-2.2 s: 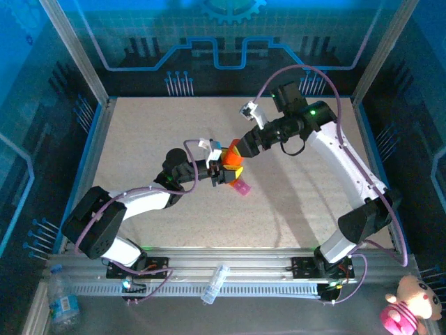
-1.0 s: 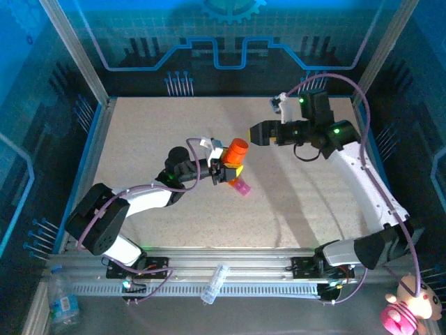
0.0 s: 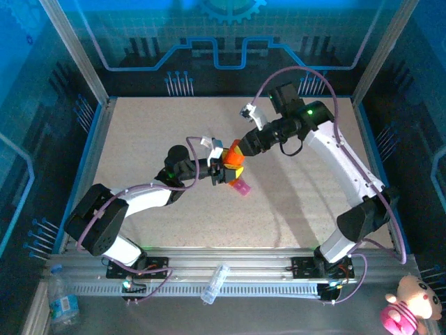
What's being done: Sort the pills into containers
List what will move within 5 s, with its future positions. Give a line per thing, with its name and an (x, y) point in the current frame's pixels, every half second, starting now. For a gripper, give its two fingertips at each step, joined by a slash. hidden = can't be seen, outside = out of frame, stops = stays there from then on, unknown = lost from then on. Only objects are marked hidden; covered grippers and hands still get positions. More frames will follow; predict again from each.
robot's left gripper: (239, 158)/(242, 168) (235, 163)/(239, 171) (237, 158)/(241, 168) (240, 159)/(242, 170) (240, 161)/(242, 171) (230, 162)/(237, 172) (234, 156)/(239, 166) (239, 159)/(242, 170) (239, 160)/(242, 171) (232, 160)/(239, 169) (236, 153)/(243, 163)
robot's right gripper: (238, 151)/(244, 146) (234, 151)/(242, 152) (250, 149)/(264, 143) (238, 149)/(249, 140) (239, 153)/(245, 148) (233, 152)/(241, 153) (249, 138)/(262, 137) (236, 149)/(249, 140) (239, 153)/(245, 149) (235, 151)/(243, 152) (241, 142)/(255, 143)

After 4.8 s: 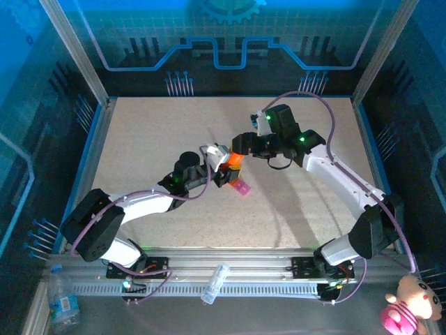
robot's left gripper: (232, 157)/(240, 166) (236, 155)/(241, 165) (240, 162)/(243, 172) (239, 163)/(242, 172) (233, 163)/(240, 172) (237, 159)/(242, 170) (241, 163)/(244, 173) (238, 163)/(242, 172) (232, 162)/(239, 171) (237, 156)/(241, 167) (240, 160)/(243, 171)
robot's right gripper: (233, 148)/(245, 150) (249, 140)/(263, 136) (237, 152)/(250, 144) (237, 153)/(243, 150) (232, 152)/(243, 153) (241, 146)/(255, 139) (241, 156)/(250, 148) (239, 154)/(245, 151) (233, 151)/(243, 152) (244, 140)/(258, 134) (234, 157)/(247, 148)

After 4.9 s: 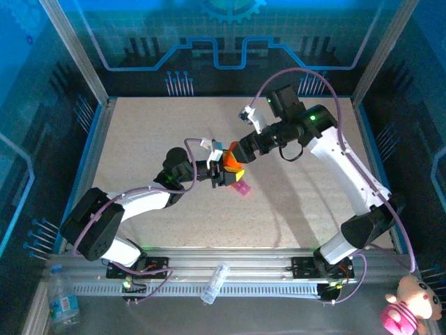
orange pill bottle: (233, 156) (233, 156) (233, 157) (231, 155) (231, 153) (233, 155) (234, 154) (249, 159) (267, 164) (286, 170) (286, 170)
robot's left gripper: (240, 160)/(243, 171) (240, 161)/(243, 171) (239, 161)/(242, 171) (230, 157)/(238, 166) (236, 155)/(241, 165) (242, 159)/(244, 170) (243, 160)/(245, 170) (239, 157)/(243, 169) (219, 150)/(231, 168) (204, 147)/(222, 162) (204, 147)/(222, 161)
robot's right gripper: (233, 156)/(246, 147) (235, 155)/(246, 147) (235, 154)/(242, 150) (229, 163)/(237, 164) (244, 149)/(260, 142) (234, 156)/(248, 147) (229, 157)/(239, 151) (238, 152)/(245, 149) (276, 157)/(286, 158) (285, 160)/(295, 162) (278, 157)/(298, 160)

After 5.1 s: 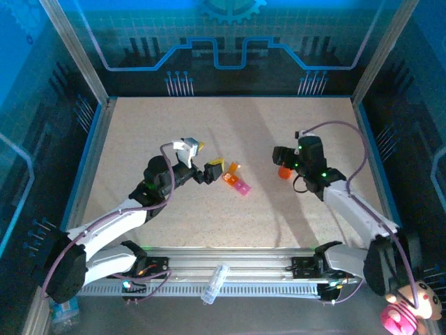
robot's left gripper: (203, 145)/(222, 159) (201, 142)/(221, 151) (194, 140)/(216, 148) (194, 140)/(216, 148) (194, 139)/(217, 144) (204, 136)/(223, 139) (219, 144)/(219, 144) (225, 148)/(225, 148) (227, 155)/(227, 155) (230, 159)/(230, 159) (229, 164)/(229, 164)
robot's right gripper: (278, 151)/(298, 153) (245, 171)/(262, 164) (238, 196)/(255, 186) (242, 191)/(259, 181) (250, 183)/(268, 175) (242, 165)/(258, 163) (245, 172)/(259, 171) (245, 176)/(259, 175) stops

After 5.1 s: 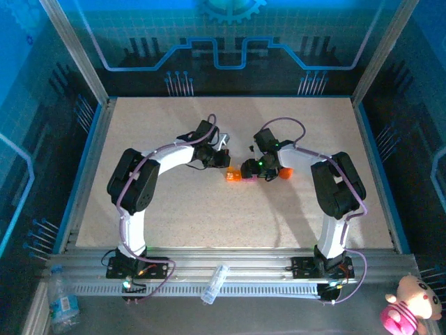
robot's left gripper: (228, 165)/(228, 165) (231, 169)/(231, 169) (231, 175)/(231, 175) (231, 175)/(231, 175) (230, 177)/(230, 177) (230, 177)/(230, 177) (230, 176)/(230, 176) (233, 160)/(235, 160) (209, 143)/(215, 142) (201, 146)/(212, 145) (202, 147)/(212, 146)
robot's right gripper: (245, 176)/(259, 176) (244, 175)/(258, 175) (244, 175)/(258, 175) (244, 175)/(258, 175) (244, 175)/(258, 175) (244, 175)/(258, 175) (244, 175)/(258, 175) (244, 175)/(258, 175) (242, 169)/(260, 166) (235, 177)/(251, 170) (233, 188)/(247, 181)

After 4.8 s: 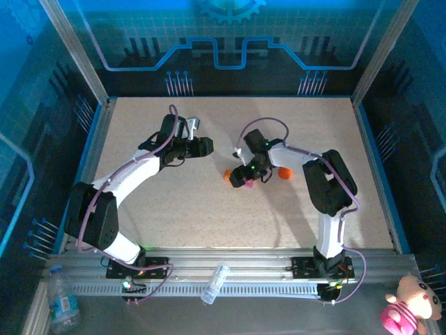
robot's left gripper: (201, 148)/(212, 147) (202, 148)/(212, 146) (202, 147)/(213, 146) (202, 148)/(213, 147) (203, 147)/(213, 146) (204, 147)/(214, 145) (203, 147)/(214, 145) (211, 155)/(220, 154) (221, 166)/(221, 166) (228, 171)/(228, 171) (229, 177)/(229, 177)
robot's right gripper: (234, 184)/(248, 177) (237, 186)/(246, 181) (232, 188)/(237, 185) (231, 190)/(237, 188) (235, 190)/(241, 186) (241, 193)/(255, 184) (251, 186)/(267, 178) (248, 175)/(263, 173) (245, 178)/(259, 178) stops

